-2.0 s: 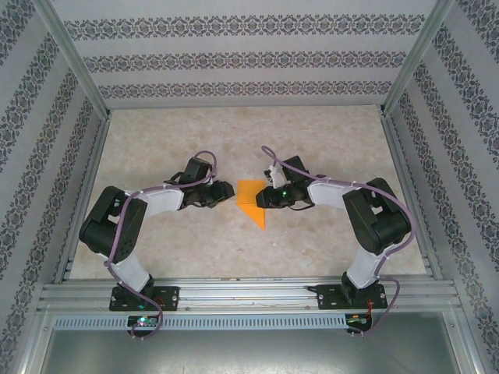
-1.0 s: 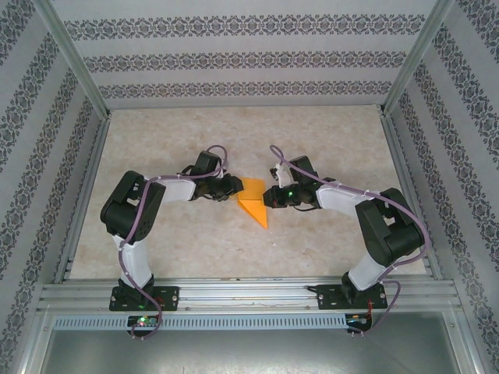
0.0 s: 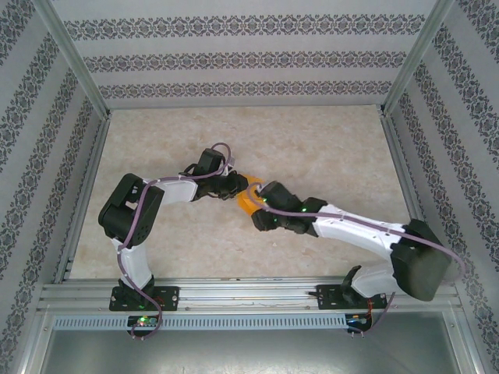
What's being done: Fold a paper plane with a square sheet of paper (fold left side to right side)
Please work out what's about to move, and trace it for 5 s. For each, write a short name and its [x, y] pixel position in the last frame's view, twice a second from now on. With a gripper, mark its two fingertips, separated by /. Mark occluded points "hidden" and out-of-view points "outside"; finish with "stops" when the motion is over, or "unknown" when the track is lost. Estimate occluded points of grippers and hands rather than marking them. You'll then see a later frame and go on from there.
robot's left gripper: [247, 189]/[250, 188] [248, 187]/[250, 185] [248, 186]/[250, 184] [247, 186]/[250, 185] [239, 185]/[244, 181] [209, 178]/[214, 174] [220, 196]/[226, 191] [237, 201]/[245, 197] [246, 203]/[254, 199] stops
robot's right gripper: [257, 218]/[270, 212] [254, 222]/[264, 216] [256, 219]/[265, 213] [259, 217]/[263, 214] [261, 216]/[262, 216] [264, 219]/[265, 219] [263, 220]/[263, 220] stops

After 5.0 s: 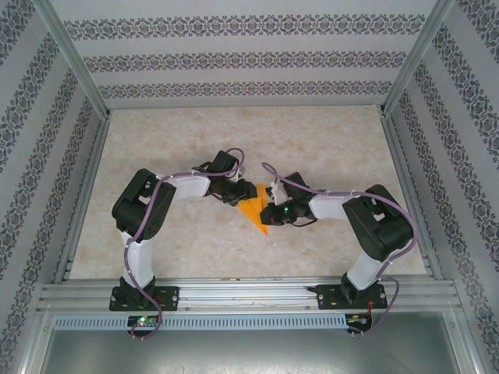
robot's right gripper: [260, 222]/[260, 222] [258, 215]/[264, 216] [259, 206]/[265, 207] [257, 204]/[262, 205] [259, 206]/[259, 206] [262, 207]/[262, 207] stops

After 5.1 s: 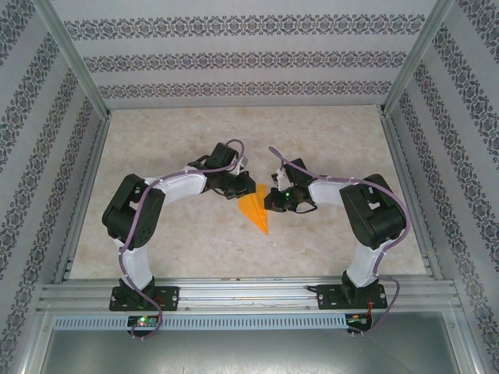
robot's left gripper: [254, 193]/[256, 192] [262, 199]/[262, 199] [257, 203]/[258, 203] stops
robot's right gripper: [265, 208]/[265, 208] [265, 208]/[265, 208] [265, 208]/[265, 208] [265, 208]/[265, 208] [265, 208]/[266, 208] [264, 203]/[270, 205] [266, 213]/[266, 213] [260, 220]/[261, 220] [260, 223]/[260, 224] [262, 227]/[262, 227] [264, 228]/[264, 228]

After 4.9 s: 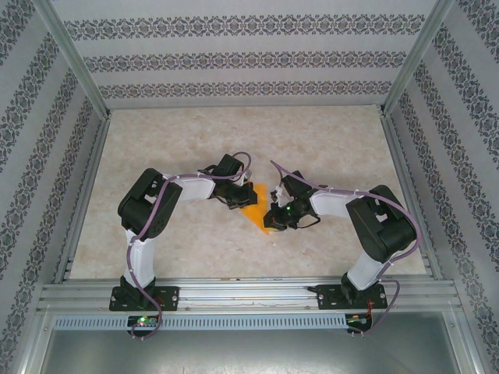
robot's right gripper: [264, 228]/[264, 228] [264, 229]/[264, 229] [265, 229]/[265, 229] [265, 230]/[265, 230] [266, 232]/[266, 232] [272, 239]/[272, 239] [264, 223]/[265, 223] [262, 220]/[262, 220] [265, 221]/[265, 221] stops

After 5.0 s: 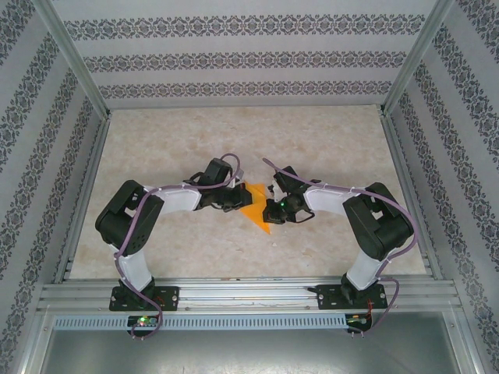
robot's left gripper: [253, 202]/[253, 202] [260, 208]/[260, 208] [261, 205]/[261, 205] [259, 207]/[259, 207] [256, 204]/[256, 204] [249, 195]/[249, 195] [246, 188]/[247, 188] [244, 180]/[244, 180] [236, 171]/[237, 171] [254, 194]/[254, 194] [253, 194]/[254, 194]

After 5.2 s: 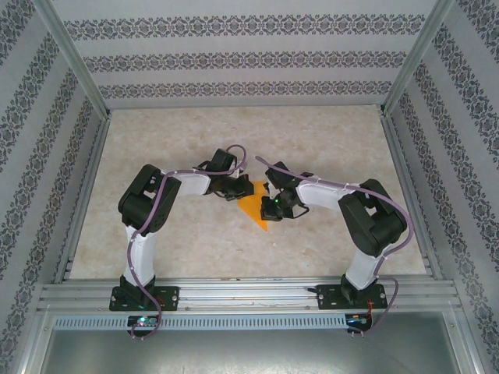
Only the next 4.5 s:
robot's left gripper: [253, 194]/[254, 194] [253, 194]/[254, 194] [253, 194]/[254, 194] [253, 194]/[254, 194] [253, 194]/[254, 194] [253, 194]/[254, 194] [253, 194]/[254, 194] [253, 195]/[254, 195] [254, 194]/[255, 194] [243, 168]/[250, 166]
robot's right gripper: [264, 219]/[264, 219] [256, 209]/[256, 209] [254, 211]/[254, 211] [253, 208]/[253, 209] [254, 211]/[254, 211] [257, 219]/[257, 219] [260, 223]/[260, 223] [264, 228]/[264, 229] [274, 235]/[275, 235] [267, 208]/[279, 209]

